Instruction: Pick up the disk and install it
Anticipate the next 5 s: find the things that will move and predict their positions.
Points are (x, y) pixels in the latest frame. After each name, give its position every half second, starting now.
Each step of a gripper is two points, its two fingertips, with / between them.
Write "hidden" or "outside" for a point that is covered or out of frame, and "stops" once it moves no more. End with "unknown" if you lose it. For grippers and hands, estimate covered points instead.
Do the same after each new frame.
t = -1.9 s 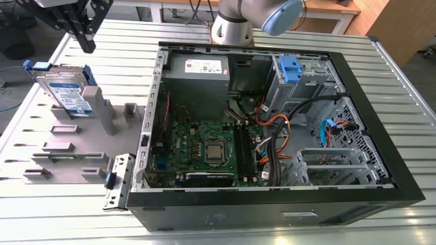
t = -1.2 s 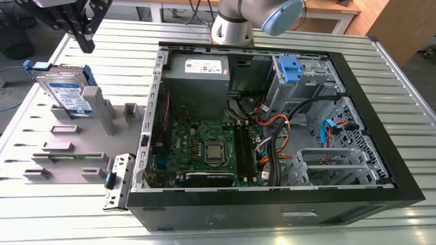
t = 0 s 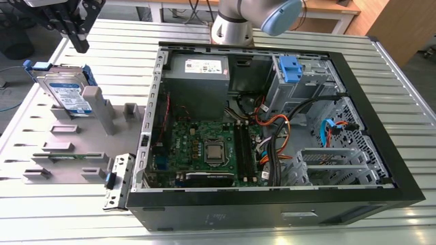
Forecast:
black robot gripper: (80, 52)/(85, 51) (79, 52)/(83, 51) (77, 52)/(82, 51) (77, 52)/(82, 51) (76, 53)/(81, 51) (75, 53)/(80, 52) (72, 54)/(77, 53) (69, 55)/(74, 54) (65, 55)/(70, 54) (63, 55)/(67, 54) (61, 56)/(66, 54)

